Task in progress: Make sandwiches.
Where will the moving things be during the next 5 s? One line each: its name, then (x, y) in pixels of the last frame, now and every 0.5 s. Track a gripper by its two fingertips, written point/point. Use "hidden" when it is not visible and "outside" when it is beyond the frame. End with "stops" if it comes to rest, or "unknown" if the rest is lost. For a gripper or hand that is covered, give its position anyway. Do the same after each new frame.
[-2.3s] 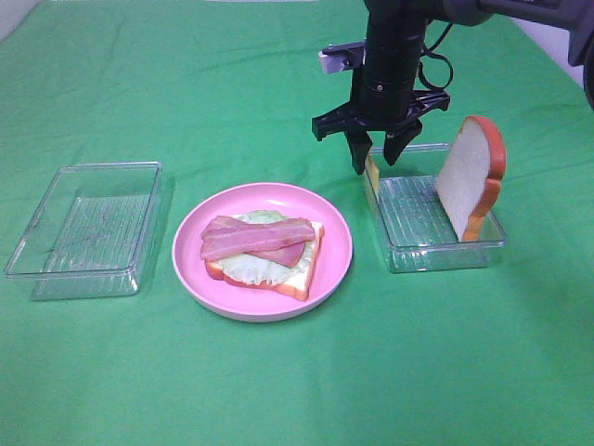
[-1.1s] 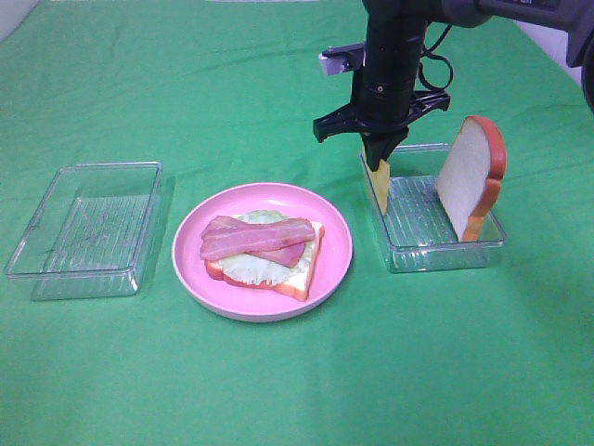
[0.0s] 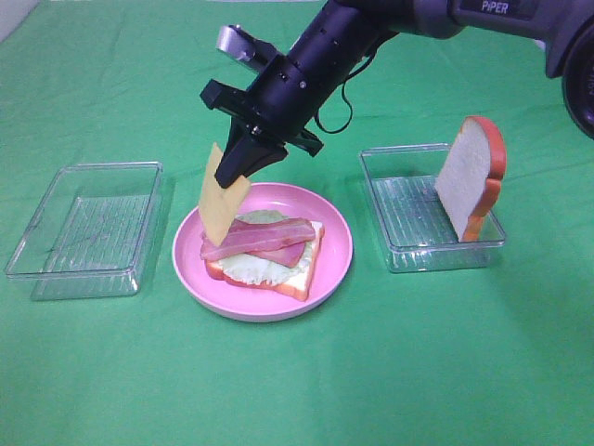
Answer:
yellow cheese slice: (221, 195) (237, 225) (259, 228) (260, 230) (261, 233) stops
white bread slice: (471, 177) (471, 177) (471, 177) (471, 177) (471, 177) (471, 177) (471, 177) (461, 168) (441, 146) (399, 132) (289, 155)
black robot gripper: (221, 186)/(226, 187) (241, 219)/(246, 220) (270, 220)/(275, 222) (318, 177)/(342, 173) (366, 134)/(410, 125) (412, 96)/(475, 82) (437, 133)/(501, 129) (447, 146)/(504, 145) (440, 130)/(480, 126) (409, 120)/(435, 116) (304, 141)/(326, 148)

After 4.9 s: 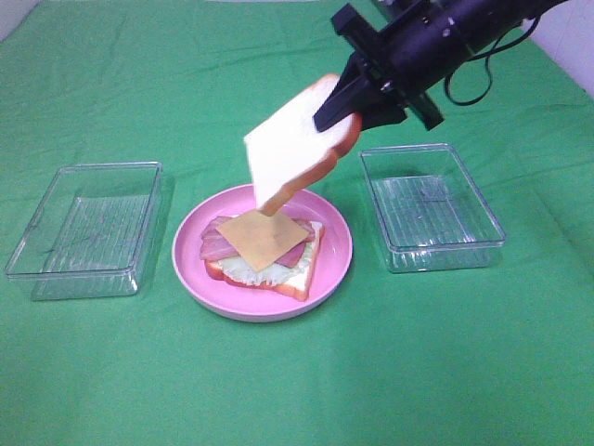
white bread slice: (302, 143) (255, 188) (252, 209) (251, 228) (253, 231) stops
black robot gripper: (317, 129)/(339, 136) (269, 174)/(289, 184) (257, 190)/(292, 207) (248, 204)/(298, 228) (310, 161)/(369, 174) (376, 115)/(444, 114) (515, 216)/(587, 212) outside outside outside outside

